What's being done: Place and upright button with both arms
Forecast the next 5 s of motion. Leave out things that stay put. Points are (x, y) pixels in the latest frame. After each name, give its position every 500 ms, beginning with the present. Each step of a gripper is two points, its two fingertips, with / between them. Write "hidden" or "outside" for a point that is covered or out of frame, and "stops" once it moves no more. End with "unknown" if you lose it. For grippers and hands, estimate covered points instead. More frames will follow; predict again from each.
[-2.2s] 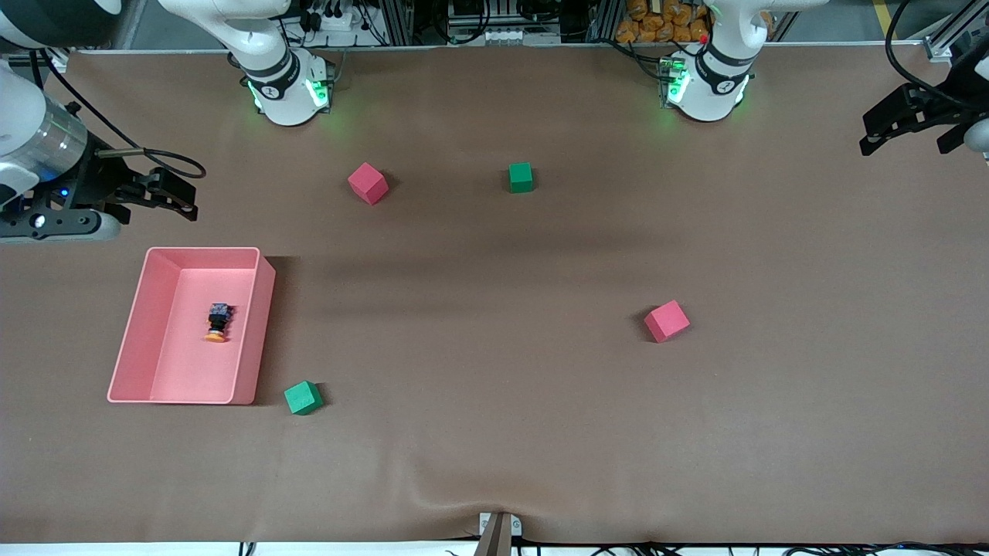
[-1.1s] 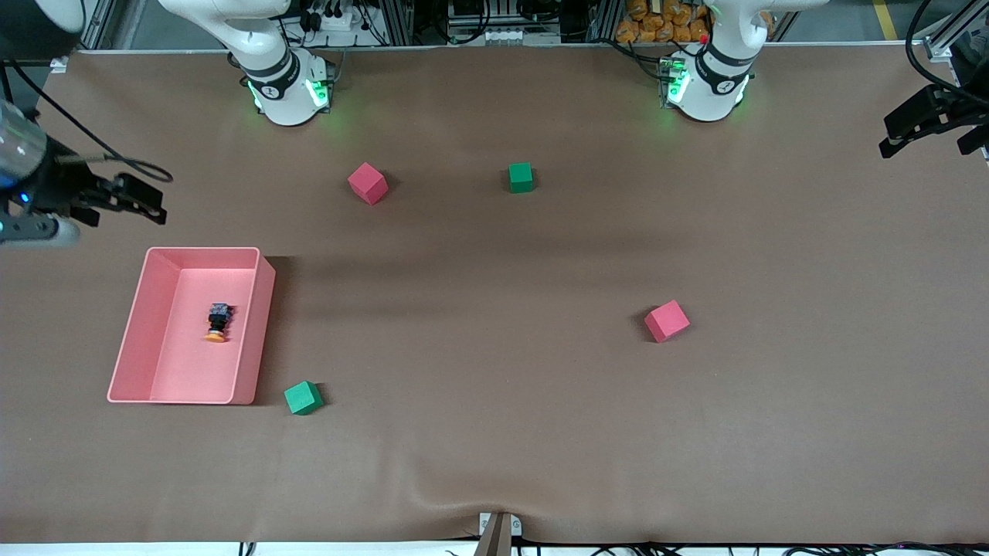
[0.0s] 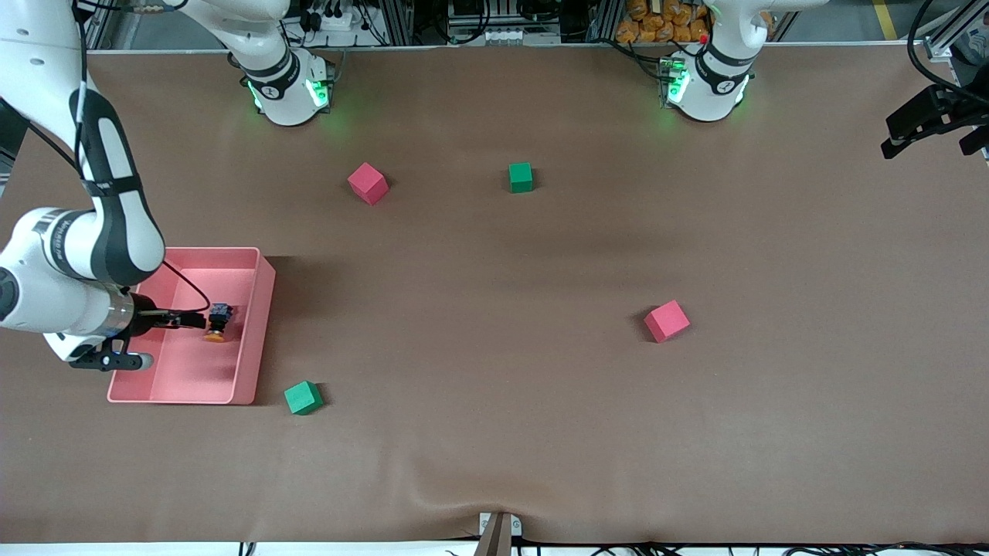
black button with orange cap: (218, 321) (218, 321) (218, 321) (204, 318) (249, 308) (389, 297) (528, 285) (554, 272) stops
robot's left gripper: (888, 153)/(961, 149) (879, 164)/(950, 159) (877, 165)/(948, 160) (888, 161)/(960, 155) (891, 154)/(965, 149) (889, 153)/(962, 148) (885, 158)/(956, 153) (844, 182)/(911, 180) (779, 194)/(842, 199) (714, 206)/(769, 214) (631, 230)/(679, 233)
robot's right gripper: (159, 322)/(200, 323) (186, 325)/(225, 326) (200, 321)/(234, 322) (203, 320)/(220, 321) (201, 307)/(221, 307) (381, 295)/(401, 299) (527, 281)/(545, 282) (541, 271)/(559, 270) (538, 275)/(562, 274) (469, 293)/(514, 298) (249, 300)/(300, 309)

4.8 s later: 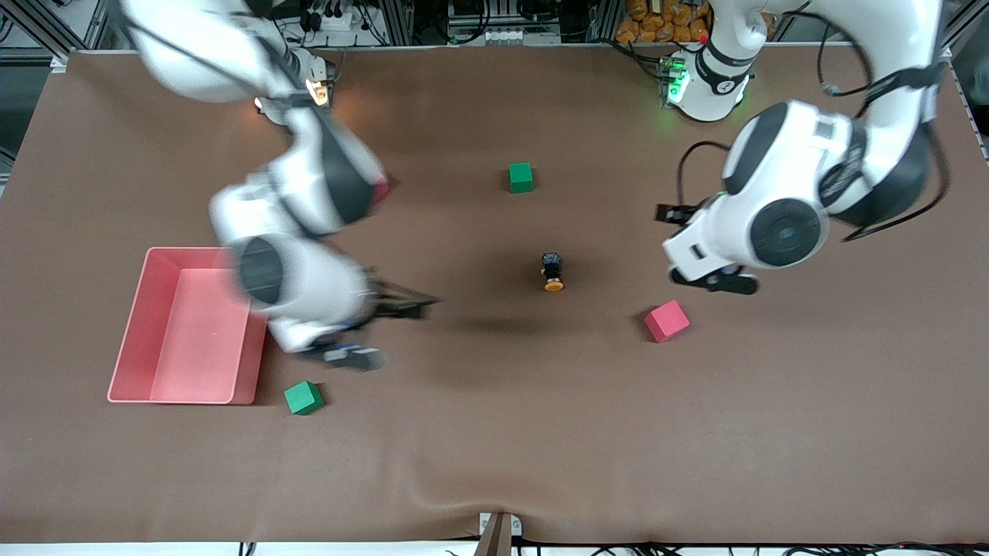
black button with orange cap: (552, 272) (552, 272) (552, 272) (552, 272) hidden hidden hidden hidden hidden (499, 272) (463, 257)
robot's left gripper: (668, 215)/(720, 222) (599, 249)/(646, 247) (561, 265)/(603, 260) (548, 263)/(585, 260) (540, 264)/(573, 261) (535, 263)/(563, 260) (535, 259)/(558, 257) (539, 260)/(556, 258) (530, 272)/(547, 269) (482, 265)/(500, 262) (454, 261)/(472, 256)
robot's right gripper: (362, 305)/(411, 313) (150, 290)/(203, 305) (88, 240)/(141, 257) (65, 197)/(121, 209) (47, 201)/(107, 211) (51, 199)/(111, 209) stops

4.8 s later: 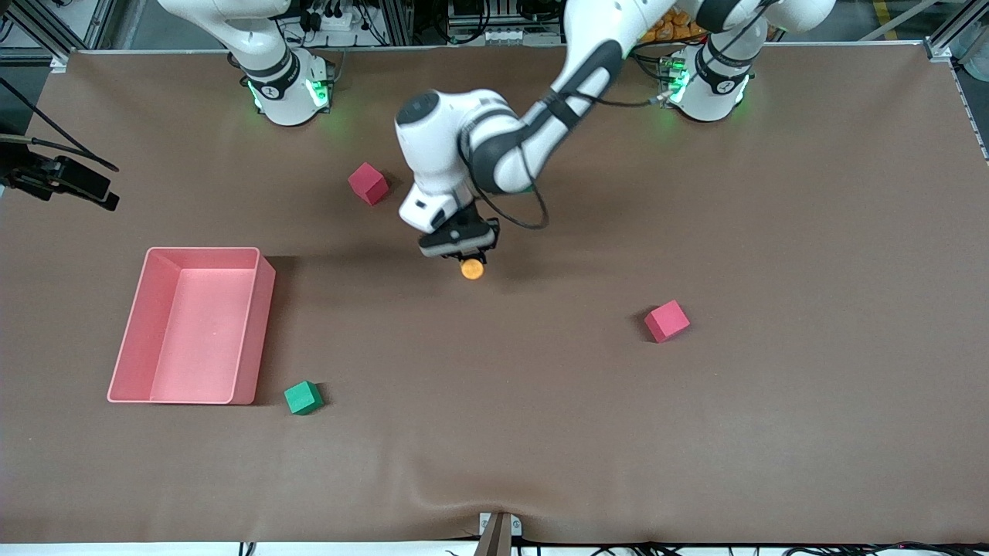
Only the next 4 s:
black button with orange cap: (471, 263) (446, 246) (443, 240) (451, 250) (456, 258) stops
robot's left gripper: (463, 264)/(482, 261) (440, 259)/(458, 254) (440, 255)/(457, 251) (452, 273)/(469, 270) (446, 272)/(474, 267) (430, 257)/(468, 249) (392, 185)/(436, 175) (490, 192)/(546, 171) (674, 249)/(731, 223)

